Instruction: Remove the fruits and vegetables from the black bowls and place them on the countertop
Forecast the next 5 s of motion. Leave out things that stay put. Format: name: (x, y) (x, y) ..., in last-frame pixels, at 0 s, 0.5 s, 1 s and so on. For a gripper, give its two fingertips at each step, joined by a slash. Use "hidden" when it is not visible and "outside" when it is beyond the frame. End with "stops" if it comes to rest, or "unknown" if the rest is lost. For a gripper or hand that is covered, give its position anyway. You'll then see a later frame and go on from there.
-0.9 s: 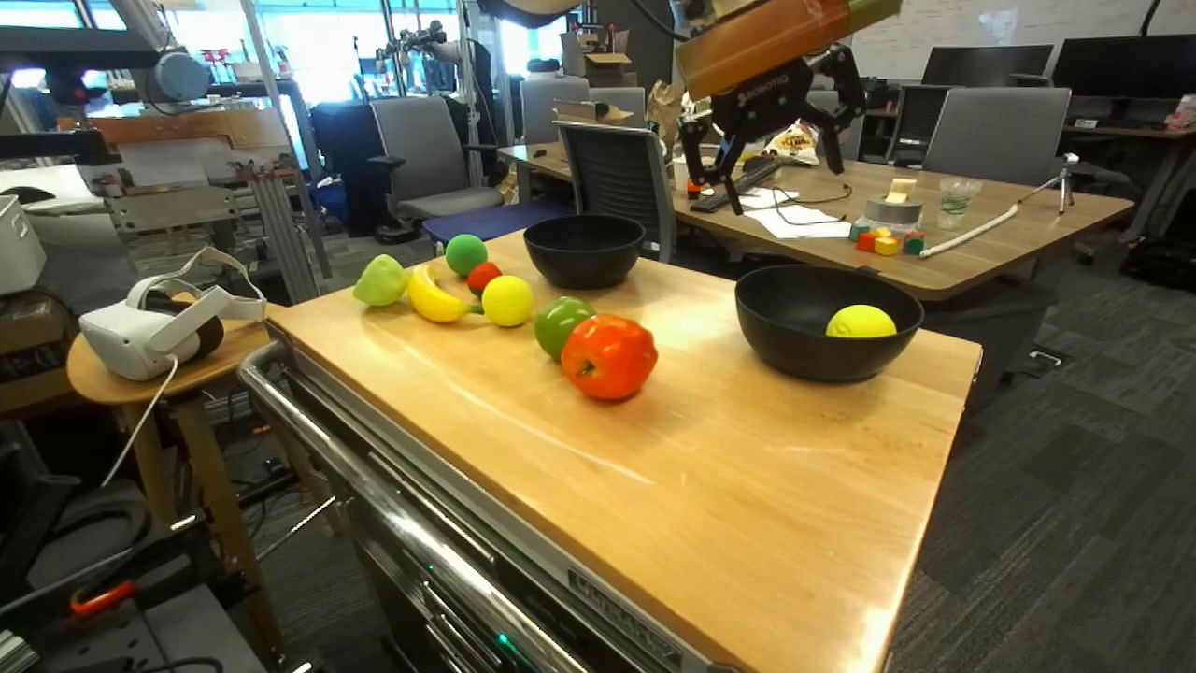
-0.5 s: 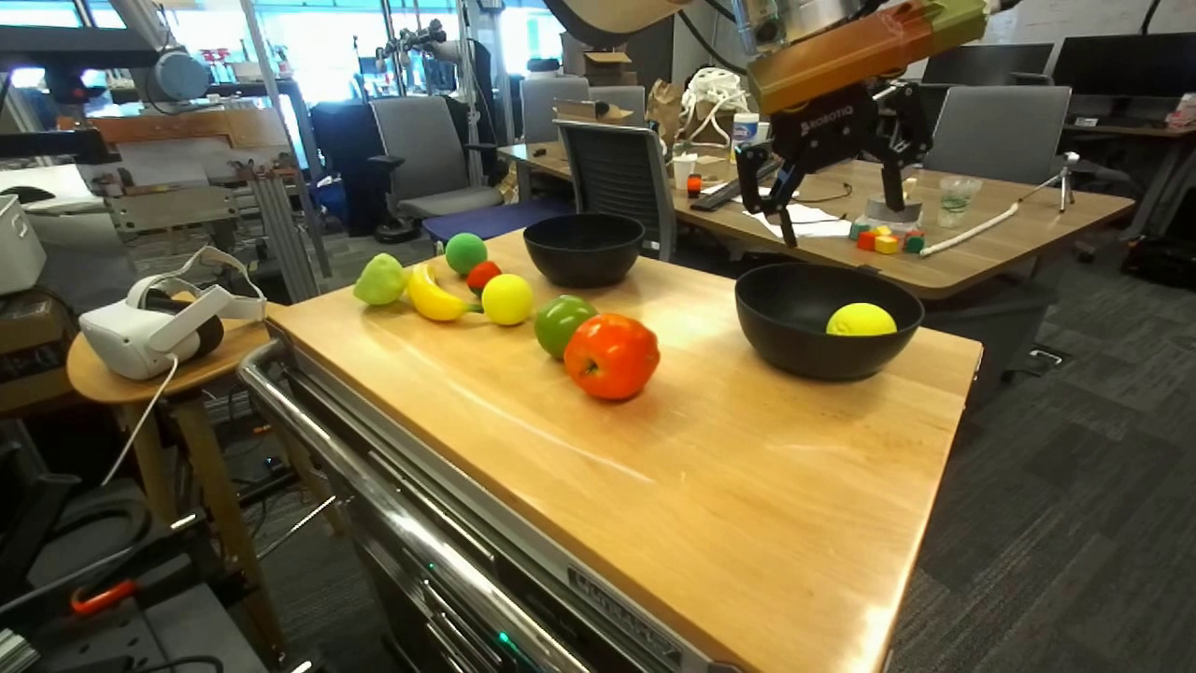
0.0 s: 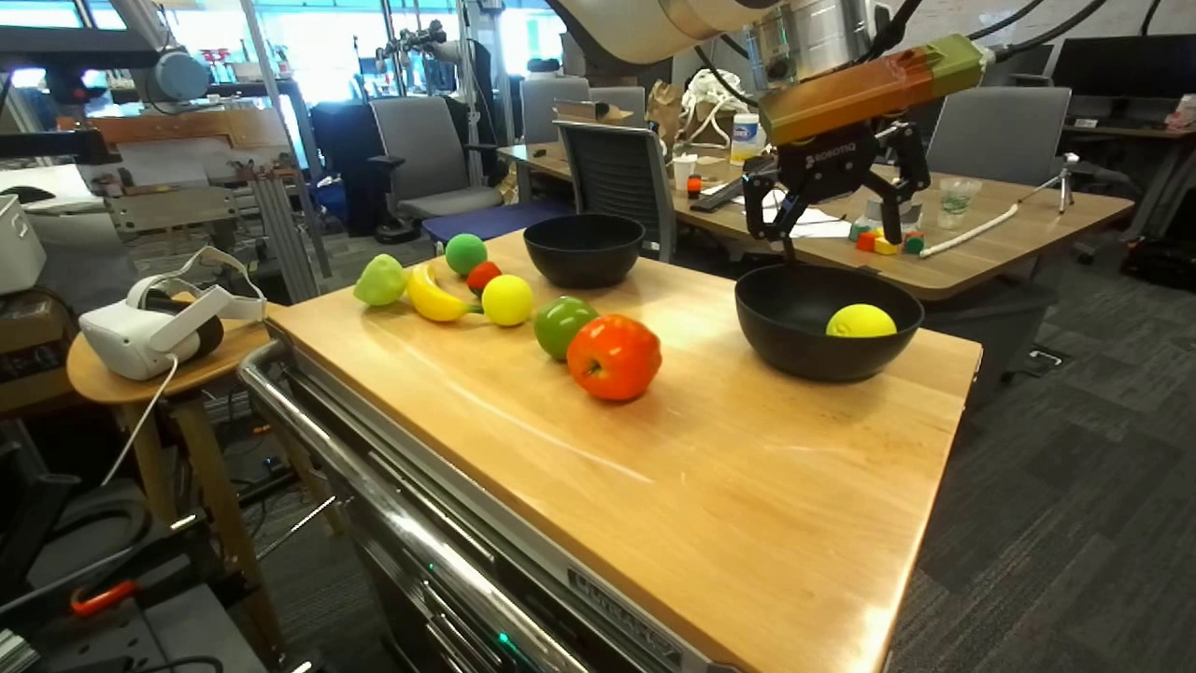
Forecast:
yellow ball-shaped fruit: (861, 336) (861, 336) (861, 336) (846, 335) (864, 231) (881, 73) (814, 79) (687, 223) (660, 333) (667, 407) (664, 416)
gripper: (892, 244)/(798, 273) (884, 281)/(792, 304) (885, 315)/(792, 335) (876, 335)/(818, 349) (885, 244)/(835, 267) outside/(891, 34) (862, 24)/(781, 81) (711, 221)/(643, 250) (691, 334)/(630, 347) (695, 412)/(634, 416) (685, 439)/(626, 439)

